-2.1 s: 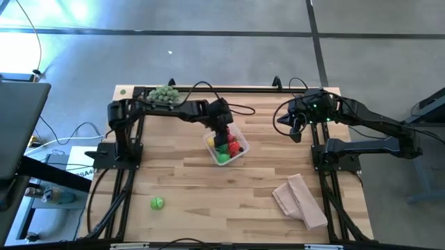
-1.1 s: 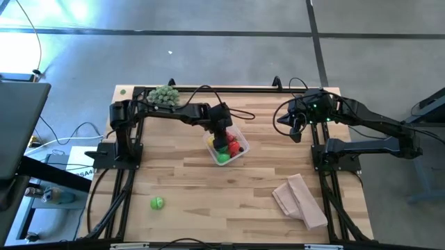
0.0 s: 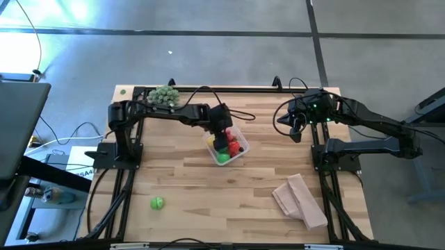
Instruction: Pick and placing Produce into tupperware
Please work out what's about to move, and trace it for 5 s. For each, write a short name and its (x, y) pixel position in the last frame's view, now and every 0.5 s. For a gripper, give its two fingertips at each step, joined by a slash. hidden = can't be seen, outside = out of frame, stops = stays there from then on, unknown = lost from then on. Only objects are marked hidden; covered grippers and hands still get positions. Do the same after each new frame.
robot's left gripper: (226, 130)/(228, 138) (210, 133)/(213, 140) (175, 155)/(181, 162) (145, 172)/(153, 177) (145, 202)/(153, 205) (148, 205)/(157, 204) (151, 207)/(160, 205) (150, 207)/(159, 205) (147, 207)/(163, 203) stops

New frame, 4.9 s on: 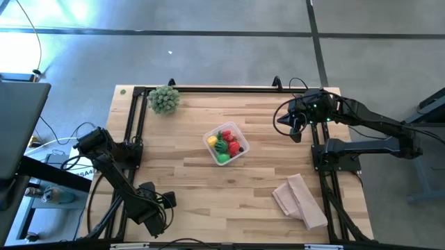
light green toy cabbage: hidden hidden hidden hidden hidden (180, 181) (189, 156) (219, 143) (229, 134) stops
robot's left gripper: (148, 206)/(165, 202) (150, 205)/(165, 201) (152, 205)/(163, 202) (152, 204)/(163, 202) (158, 199)/(168, 199) (178, 177)/(187, 184) (186, 150)/(196, 158) (220, 138)/(225, 148) (229, 130)/(233, 139) stops

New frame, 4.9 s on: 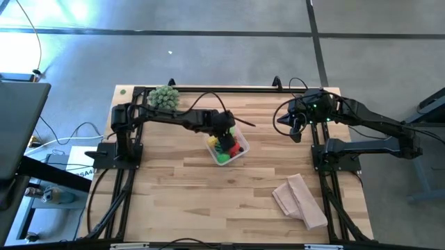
robot's left gripper: (227, 128)/(231, 136) (225, 129)/(230, 138) (223, 127)/(230, 139) (224, 125)/(231, 139) (219, 131)/(223, 144) (206, 127)/(207, 131) (187, 123)/(187, 124) (174, 124)/(174, 125) (170, 125)/(170, 126) (171, 129)/(171, 130) (175, 133)/(175, 134)

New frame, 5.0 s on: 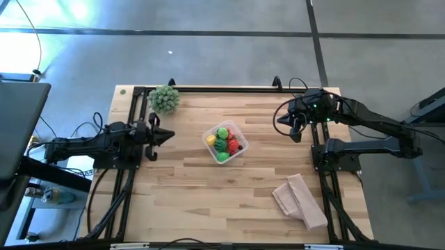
robot's right gripper: (277, 121)/(277, 121) (277, 121)/(277, 121) (277, 121)/(277, 121) (269, 100)/(269, 100) (309, 81)/(309, 81) (321, 96)/(322, 96) (296, 114)/(296, 114) (283, 123)/(283, 123) (281, 127)/(281, 127) stops

